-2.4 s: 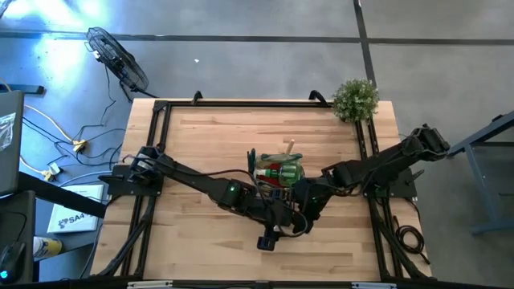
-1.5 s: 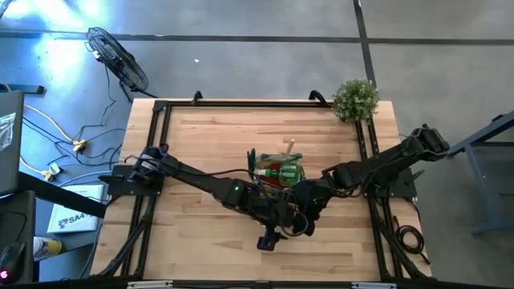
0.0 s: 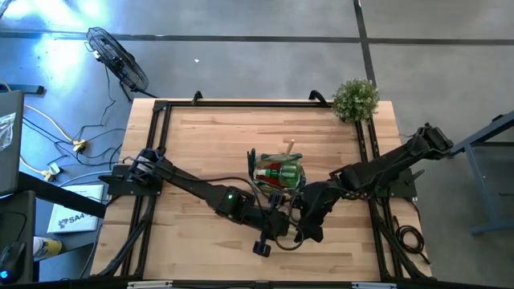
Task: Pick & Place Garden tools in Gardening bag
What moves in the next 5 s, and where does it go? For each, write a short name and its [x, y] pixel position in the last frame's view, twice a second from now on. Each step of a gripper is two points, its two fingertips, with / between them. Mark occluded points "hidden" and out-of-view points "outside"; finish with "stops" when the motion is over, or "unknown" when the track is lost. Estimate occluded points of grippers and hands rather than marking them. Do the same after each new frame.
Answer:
green gardening bag: [277, 175] [277, 175] [277, 175] [277, 175] [277, 175] [277, 175] [277, 175] [277, 175] [277, 175] [275, 180] [275, 185]
wooden-handled garden tool: [285, 222] [281, 229] [278, 238] [257, 230] [206, 227] [210, 196] [230, 191] [230, 190] [229, 188] stops
green spray bottle: [282, 174] [282, 174] [282, 174] [282, 174] [282, 174] [282, 174] [282, 174] [282, 174] [282, 174] [280, 182] [279, 189]
robot's left gripper: [288, 226]/[287, 230] [282, 232]/[281, 236] [281, 235]/[280, 239] [261, 224]/[260, 228] [215, 234]/[214, 239] [221, 183]/[223, 187] [237, 184]/[239, 187] [237, 183]/[240, 187] [233, 179]/[236, 182] stops
robot's right gripper: [294, 243]/[295, 236] [303, 233]/[303, 226] [320, 226]/[318, 214] [327, 249]/[324, 236] [324, 254]/[320, 239] [316, 243]/[315, 229] [308, 210]/[311, 197] [324, 154]/[331, 148] [305, 162]/[310, 156] [299, 178]/[302, 173] [298, 206]/[300, 200]

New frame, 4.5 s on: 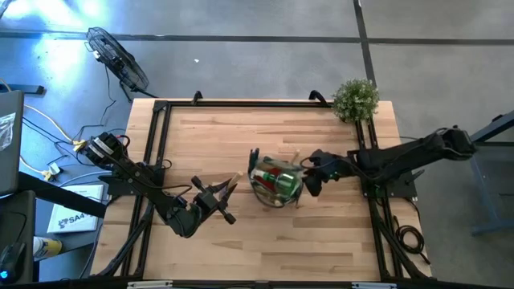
green gardening bag: [275, 180] [275, 185] [275, 185] [275, 185] [275, 185] [277, 185] [276, 186] [270, 186] [265, 188] [260, 190] [264, 187]
wooden-handled garden tool: [228, 187] [228, 187] [243, 181] [248, 178] [253, 175] [264, 175] [261, 176] [252, 179] [244, 180] [241, 183] [244, 179]
green spray bottle: [280, 182] [279, 189] [279, 189] [279, 189] [279, 189] [281, 190] [279, 190] [273, 190] [269, 191] [265, 193] [268, 190]
robot's left gripper: [234, 180]/[237, 183] [234, 180]/[237, 183] [248, 175]/[250, 179] [245, 173]/[248, 175] [256, 168]/[259, 170] [270, 171]/[273, 173] [266, 170]/[269, 173] [253, 175]/[256, 177] [248, 174]/[251, 176] [240, 179]/[243, 181] [247, 173]/[250, 175]
robot's right gripper: [299, 178]/[302, 173] [298, 206]/[300, 200] [310, 233]/[307, 227] [329, 251]/[324, 243] [340, 261]/[334, 253] stops

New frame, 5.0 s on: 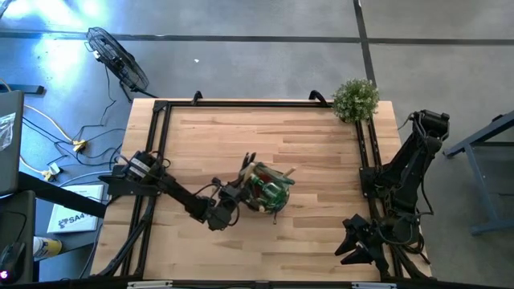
wooden-handled garden tool: [244, 179] [255, 178] [255, 181] stops
robot's left gripper: [247, 173]/[250, 175] [262, 172]/[264, 175] [258, 174]/[261, 177] [253, 178]/[255, 180] [255, 177]/[258, 180] [255, 178]/[257, 180] [256, 178]/[258, 181] stops
robot's right gripper: [341, 263]/[336, 256] [341, 263]/[336, 255] [341, 264]/[336, 257] [342, 265]/[337, 258] [338, 257]/[331, 246] [304, 215]/[298, 202] [280, 198]/[274, 180] [267, 180]/[265, 163] [262, 185]/[259, 168] [263, 184]/[259, 170] [258, 184]/[255, 171]

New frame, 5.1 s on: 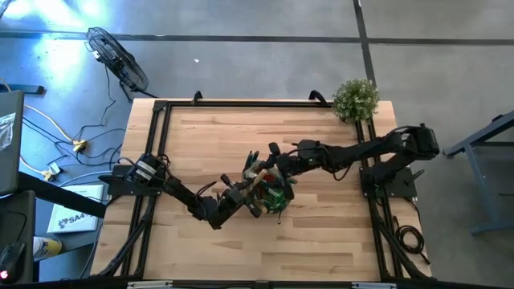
wooden-handled garden tool: [253, 183] [253, 183] [252, 183] [252, 183] [255, 183] [257, 183] [257, 185] [257, 189] hidden [254, 194] [253, 195]
robot's left gripper: [259, 177]/[261, 180] [259, 178]/[262, 180] [260, 178]/[262, 181] [254, 173]/[262, 180] [250, 178]/[259, 188] [232, 173]/[242, 183] [207, 175]/[216, 187] [206, 182]/[215, 195] [207, 183]/[215, 195] [209, 186]/[217, 199] [205, 150]/[210, 155]
robot's right gripper: [257, 185]/[254, 173] [256, 186]/[252, 173] [254, 180]/[254, 177] [255, 181]/[254, 178] [256, 185]/[255, 182] [253, 189]/[252, 186] [251, 187]/[249, 184] [248, 194]/[247, 191] [251, 194]/[246, 184] [261, 173]/[257, 157] [303, 140]/[303, 136]

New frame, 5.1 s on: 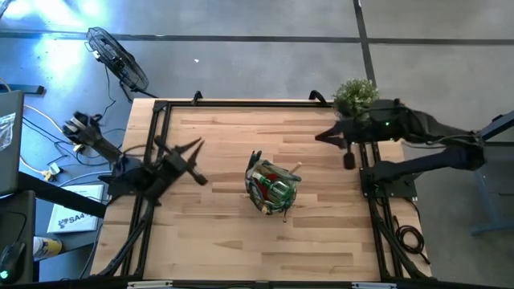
robot's left gripper: [203, 139]/[205, 141] [189, 123]/[189, 123] [189, 138]/[189, 138] [197, 154]/[197, 154] [199, 162]/[199, 162] [201, 170]/[201, 170] [201, 175]/[201, 175] [201, 174]/[201, 174] [200, 183]/[200, 183] [200, 185]/[200, 185] [201, 176]/[201, 176]
robot's right gripper: [311, 138]/[311, 138] [317, 161]/[317, 161] [309, 167]/[309, 167] [310, 172]/[310, 172] [311, 172]/[311, 172] [313, 179]/[313, 179] [320, 179]/[320, 179] [323, 175]/[323, 175] stops

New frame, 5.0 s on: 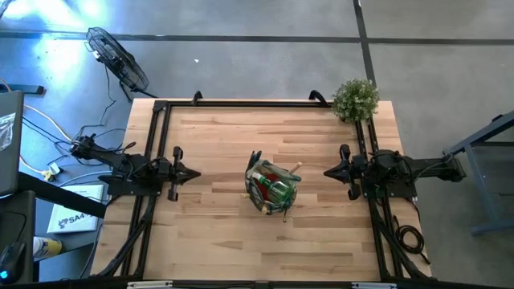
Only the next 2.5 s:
robot's left gripper: [201, 176]/[201, 176] [201, 175]/[201, 175] [203, 159]/[203, 159] [201, 144]/[201, 144] stops

